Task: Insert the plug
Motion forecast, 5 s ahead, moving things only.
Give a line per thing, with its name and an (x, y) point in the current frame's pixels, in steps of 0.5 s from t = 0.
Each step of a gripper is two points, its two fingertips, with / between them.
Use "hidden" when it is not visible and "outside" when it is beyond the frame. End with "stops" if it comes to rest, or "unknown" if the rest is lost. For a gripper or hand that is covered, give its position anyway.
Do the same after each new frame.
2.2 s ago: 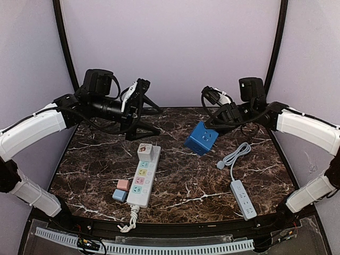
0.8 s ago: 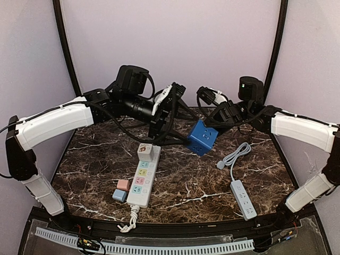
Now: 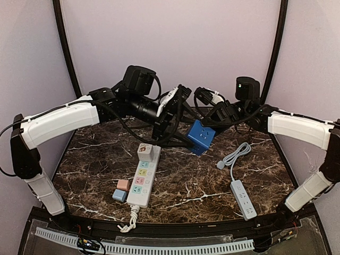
dark blue cube socket adapter: (200, 138) (200, 138) (200, 138) (197, 140) (193, 134) (184, 124) (164, 122) (144, 144) (133, 153) (133, 159) (138, 163)
robot's left gripper: (202, 124)/(193, 146) (201, 126)/(193, 146) (201, 128)/(194, 144) (199, 130)/(193, 146) (192, 126)/(191, 139) (179, 116)/(186, 123) (154, 117)/(167, 118) (134, 140)/(149, 141) (122, 148)/(137, 149) (127, 153)/(141, 156) (133, 160)/(146, 160)
robot's right gripper: (202, 126)/(194, 133) (202, 125)/(194, 133) (202, 126)/(195, 134) (207, 118)/(195, 132) (202, 106)/(205, 116) (225, 109)/(237, 118) (227, 126)/(238, 135) (231, 135)/(243, 143) (237, 133)/(248, 141) (234, 135)/(246, 142) (232, 140)/(245, 147)

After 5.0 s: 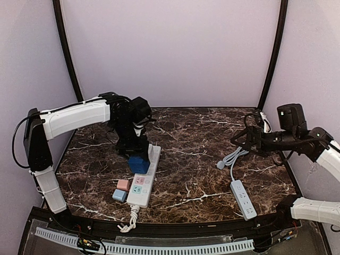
robot's right gripper: (232, 140)/(245, 147) (233, 143)/(246, 150) (233, 145)/(247, 151) (234, 146)/(248, 152) (234, 145)/(248, 152) (235, 145)/(248, 151) (235, 146)/(249, 152) (236, 146)/(250, 152) (237, 148)/(250, 154) (237, 149)/(251, 156) (237, 152)/(252, 158)

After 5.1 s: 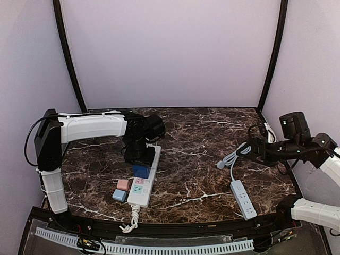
dark blue cube socket adapter: (142, 168) (142, 168) (145, 163) (148, 156) stops
white power strip with coloured sockets: (145, 176) (145, 176) (148, 171) (151, 164) stops
robot's left gripper: (135, 164)/(148, 166) (135, 165)/(148, 167) (140, 158)/(153, 159) (142, 152)/(155, 154) (140, 152)/(155, 153) (127, 143)/(149, 143) (96, 164)/(118, 163) (103, 186)/(120, 188) (112, 191)/(125, 194) (114, 193)/(125, 196) (115, 194)/(124, 197)
robot's right gripper: (238, 152)/(252, 158) (238, 154)/(252, 160) (234, 157)/(250, 163) (232, 153)/(248, 159) (234, 150)/(250, 156) (235, 149)/(251, 154) (235, 156)/(249, 160) (236, 159)/(250, 164) (239, 161)/(253, 166) stops

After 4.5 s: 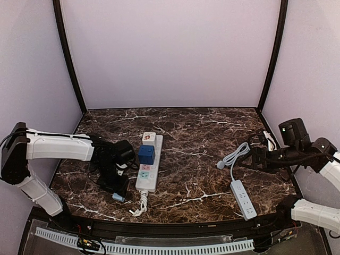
small light blue plug: (120, 195) (120, 195) (128, 185) (137, 175) (149, 166) (163, 161) (172, 157) stops
robot's left gripper: (114, 193)/(125, 196) (115, 194)/(124, 197) (117, 191)/(125, 193) (125, 177)/(134, 177) (146, 168)/(155, 165) (161, 163)/(169, 159) (167, 160)/(174, 155) stops
robot's right gripper: (239, 163)/(253, 166) (239, 162)/(254, 166) (239, 162)/(254, 166) (239, 153)/(249, 153) (237, 141)/(241, 131) (222, 154)/(221, 129) (196, 171)/(194, 144) (180, 169)/(180, 144) (174, 169)/(174, 149) (173, 168)/(173, 152) (173, 168)/(173, 155)

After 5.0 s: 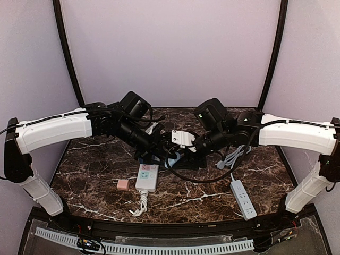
small light blue plug: (172, 160) (172, 160) (172, 159) (173, 160) (174, 161) (173, 165) (154, 161) (149, 167) (147, 169) hidden hidden
robot's left gripper: (167, 163)/(175, 158) (167, 163)/(175, 158) (168, 162)/(176, 157) (168, 163)/(176, 158) (161, 166)/(179, 155) (130, 160)/(148, 150) (100, 160)/(118, 156) (93, 164)/(109, 163) (87, 159)/(103, 161) (82, 161)/(98, 164) (82, 163)/(97, 166)
robot's right gripper: (173, 168)/(173, 155) (173, 168)/(173, 155) (172, 168)/(172, 155) (171, 168)/(172, 157) (171, 169)/(171, 158) (173, 173)/(173, 163) (151, 166)/(153, 158) (147, 174)/(149, 165) (147, 175)/(149, 166) stops

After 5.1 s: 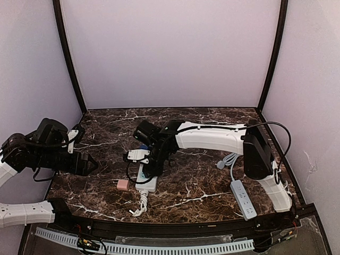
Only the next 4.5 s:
dark blue cube socket adapter: (147, 155) (147, 155) (146, 154) (145, 154) (150, 155) (161, 155) (161, 155) (161, 155) hidden hidden
white power strip with coloured sockets: (150, 163) (150, 163) (149, 162) (148, 162) (153, 163) (164, 163) stops
robot's left gripper: (82, 162)/(98, 165) (84, 162)/(100, 165) (89, 163)/(104, 166) (93, 161)/(108, 165) (96, 160)/(110, 165) (95, 159)/(108, 164) (92, 161)/(104, 165) (83, 165)/(95, 168) (81, 167)/(93, 170) (80, 166)/(93, 170)
robot's right gripper: (147, 177)/(148, 169) (147, 177)/(149, 169) (147, 177)/(148, 169) (144, 176)/(146, 168) (153, 178)/(155, 169) (164, 178)/(166, 170) (160, 181)/(161, 173) (160, 181)/(161, 172) (155, 184)/(159, 167) (146, 166)/(155, 144)

